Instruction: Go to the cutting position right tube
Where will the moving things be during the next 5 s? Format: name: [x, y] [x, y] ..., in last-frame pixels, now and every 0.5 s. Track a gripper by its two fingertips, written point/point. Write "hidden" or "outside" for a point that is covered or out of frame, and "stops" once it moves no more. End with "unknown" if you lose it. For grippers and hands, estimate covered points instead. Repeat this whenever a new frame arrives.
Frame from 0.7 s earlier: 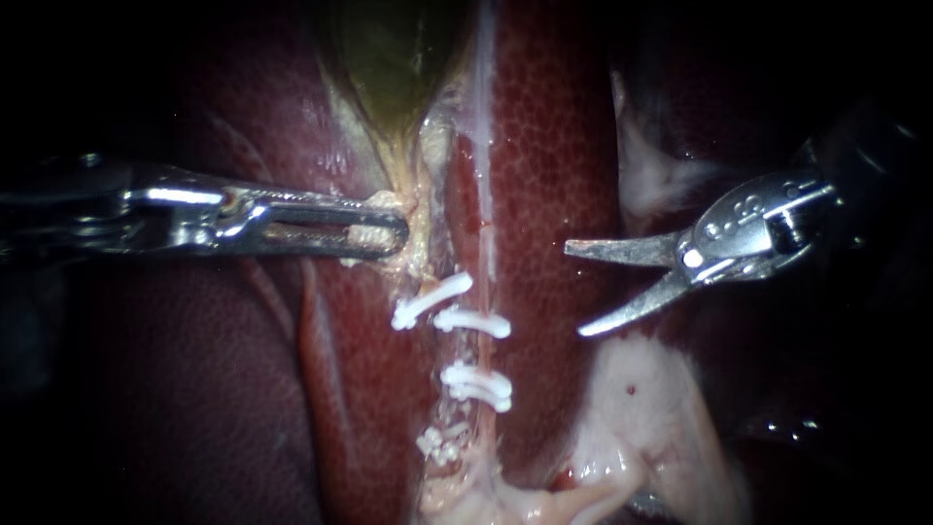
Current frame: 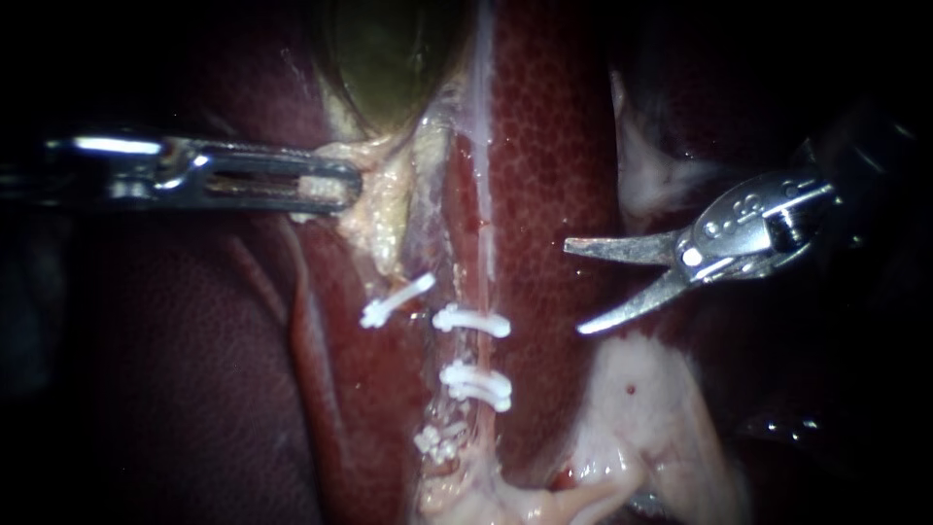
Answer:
yellowish gallbladder neck tissue: [367, 204] [341, 184] [329, 175] stops
straight white surgical clip: [397, 300] [358, 286] [340, 279] stops
thin tube with three white clips: [483, 350] [482, 348] [481, 347] [481, 347] [479, 348] [475, 349] [472, 350] [467, 350] stops
left gripper: [362, 179]/[359, 194] [324, 153]/[321, 167] [307, 140]/[304, 155] [308, 141]/[305, 155] stops
right gripper: [564, 244]/[579, 330] [563, 249]/[577, 334] [547, 272]/[552, 351] [523, 300]/[517, 371] [501, 314]/[494, 380] [480, 325]/[475, 387] [458, 336]/[456, 394] [436, 336]/[438, 396] [417, 331]/[415, 389] [413, 328]/[410, 387] [411, 327]/[407, 385]

